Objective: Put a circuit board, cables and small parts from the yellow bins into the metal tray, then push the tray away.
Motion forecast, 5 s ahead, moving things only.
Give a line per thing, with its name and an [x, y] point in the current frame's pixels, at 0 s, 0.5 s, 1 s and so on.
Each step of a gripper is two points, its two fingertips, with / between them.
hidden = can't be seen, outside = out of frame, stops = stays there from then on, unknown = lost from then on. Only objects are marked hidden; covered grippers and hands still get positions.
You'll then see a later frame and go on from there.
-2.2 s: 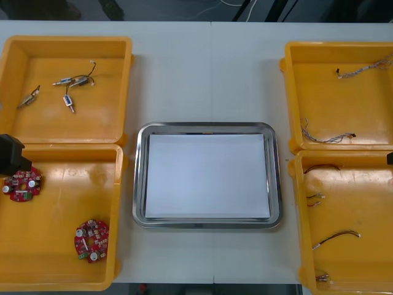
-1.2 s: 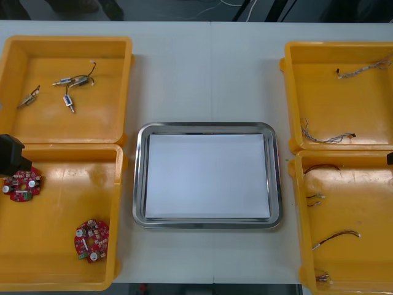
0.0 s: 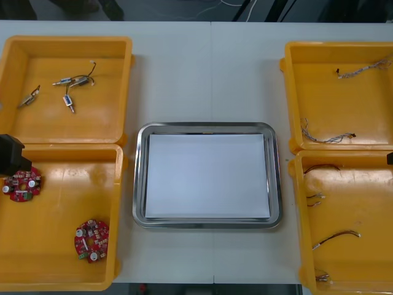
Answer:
robot's left gripper: [28, 168]/[2, 171] [28, 168]/[2, 171] [28, 168]/[2, 171] [28, 168]/[2, 171] [28, 168]/[2, 171] [28, 171]/[2, 174] [27, 183]/[3, 179] [40, 191]/[19, 185] [47, 205]/[30, 192] [68, 218]/[54, 204] [72, 230]/[59, 215]
robot's right gripper: [388, 161]/outside [388, 161]/outside [388, 161]/outside [388, 161]/outside [388, 161]/outside [388, 161]/outside [389, 165]/outside [384, 195]/outside [367, 204]/[389, 214] [361, 213]/[382, 227] [350, 225]/[370, 239]

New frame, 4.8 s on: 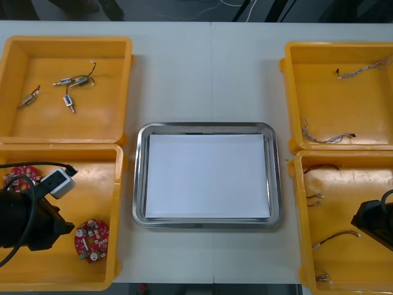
round red circuit board: [92, 241] [92, 241] [92, 241] [92, 241] [92, 241] [92, 241] [92, 240] [91, 237] [81, 227] [67, 215] [62, 212]
red, black and yellow cable: [321, 247] [321, 247] [321, 247] [322, 248] [323, 249] [325, 250] [344, 243] [358, 227] [362, 219] [357, 216] [354, 214]
robot's left gripper: [72, 227]/[59, 212] [73, 233]/[60, 219] [77, 232]/[64, 218] [84, 237]/[73, 222] [88, 237]/[77, 222] [89, 240]/[79, 225] [88, 237]/[79, 225] [85, 233]/[82, 228] [75, 224]/[71, 219] [56, 211]/[52, 207] [58, 212]/[50, 205]
robot's right gripper: [354, 222]/[375, 236] [348, 225]/[367, 239] [344, 229]/[363, 242] [341, 227]/[359, 241] [349, 232]/[350, 232] [352, 229]/[353, 230] [376, 216]/[376, 216] outside outside [392, 191]/outside outside

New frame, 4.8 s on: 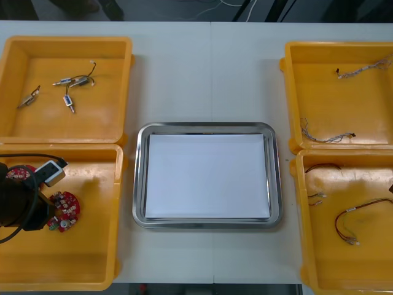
red, black and yellow cable: [354, 214] [354, 214] [354, 214] [354, 214] [354, 214] [354, 214] [355, 214] [357, 213] [378, 209] [391, 201] [392, 184]
robot's left gripper: [53, 208]/[49, 205] [61, 214]/[48, 202] [51, 206]/[37, 194] [41, 199]/[25, 186] [37, 201]/[20, 189] [37, 218]/[25, 202] [61, 231]/[50, 214] [64, 236]/[53, 220] [64, 237]/[53, 221] [68, 234]/[58, 219] [67, 236]/[56, 220]
robot's right gripper: [392, 190]/outside [383, 186]/outside [359, 184]/[374, 201] [358, 200]/[372, 219] [352, 197]/[364, 215] [343, 200]/[354, 218] [345, 207]/[351, 216] [348, 211]/[349, 212] [379, 206]/[379, 207] outside outside

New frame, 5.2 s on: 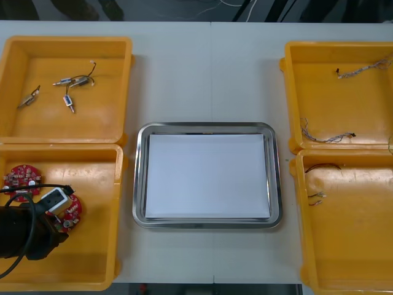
round red circuit board: [63, 212] [64, 213] [54, 206] [43, 199] [41, 185] [60, 164] [91, 165] [122, 166] [143, 170] [156, 177] [165, 186]
red, black and yellow cable: [392, 175] [361, 167] [339, 164] [322, 161] [321, 162] [321, 162] [322, 162] [323, 163] stops
robot's left gripper: [67, 236]/[56, 221] [62, 228]/[61, 226] [58, 229]/[57, 227] [36, 214]/[35, 212] [35, 203]/[33, 201] [56, 178]/[55, 176] [97, 178]/[96, 176] [117, 181]/[116, 179] [143, 183]/[141, 181] [159, 197]/[157, 195] [168, 202]/[166, 200]
robot's right gripper: outside [357, 177]/[358, 177] [328, 173]/[329, 173] [322, 172]/[323, 172] [322, 172]/[322, 172] [322, 172]/[322, 172] [323, 173]/[324, 173] [324, 173]/[324, 173] [325, 173]/[325, 173] stops

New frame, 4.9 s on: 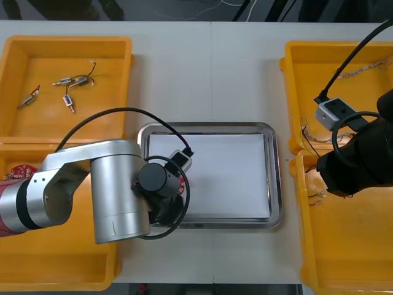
round red circuit board: [165, 185] [166, 191] stops
red, black and yellow cable: [325, 164] [325, 164] [325, 164] [320, 166] [294, 172] [260, 178] [250, 186] [245, 194] [239, 202] stops
robot's left gripper: [167, 201]/[165, 199] [168, 208]/[166, 206] [176, 212]/[161, 199] [178, 209]/[162, 196] [169, 185]/[151, 175] [131, 159]/[110, 153] [101, 139]/[78, 138] [67, 137]/[44, 135] [43, 133]/[20, 133] [40, 117]/[17, 119] [47, 109]/[25, 112]
robot's right gripper: [326, 175]/[327, 175] [327, 175]/[327, 175] [327, 175]/[328, 175] [326, 176]/[327, 176] [299, 175]/[299, 175] [263, 179]/[263, 178] [250, 186]/[250, 185] [250, 190]/[250, 189] [242, 204]/[243, 203] [241, 210]/[242, 204] [241, 211]/[243, 191]

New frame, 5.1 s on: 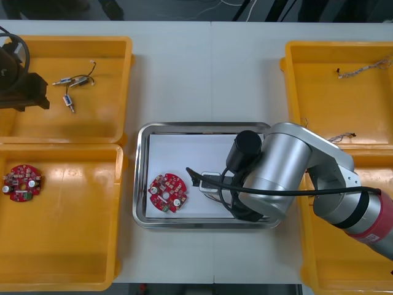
small metal solenoid with wires: hidden [29, 98] [29, 98] [29, 99] [29, 99] [29, 100] [44, 102] [50, 103] [50, 104] hidden [49, 103]
robot's left gripper: [48, 108]/[27, 110] [48, 96]/[28, 97] [48, 94]/[28, 94] [52, 98]/[35, 98] [43, 98]/[43, 98] [44, 101]/[44, 101] [55, 101]/[55, 101] [65, 102]/[61, 102] [70, 107]/[51, 105] [64, 111]/[45, 107] [55, 109]/[38, 101]
robot's right gripper: [240, 208]/[242, 188] [249, 177]/[255, 158] [268, 133]/[281, 114] [312, 105]/[331, 92] [343, 90]/[366, 86] [360, 105]/[383, 105] [366, 111]/[388, 113] [364, 106]/[386, 109] [360, 116]/[381, 119] [352, 123]/[371, 127] [339, 130]/[357, 137]

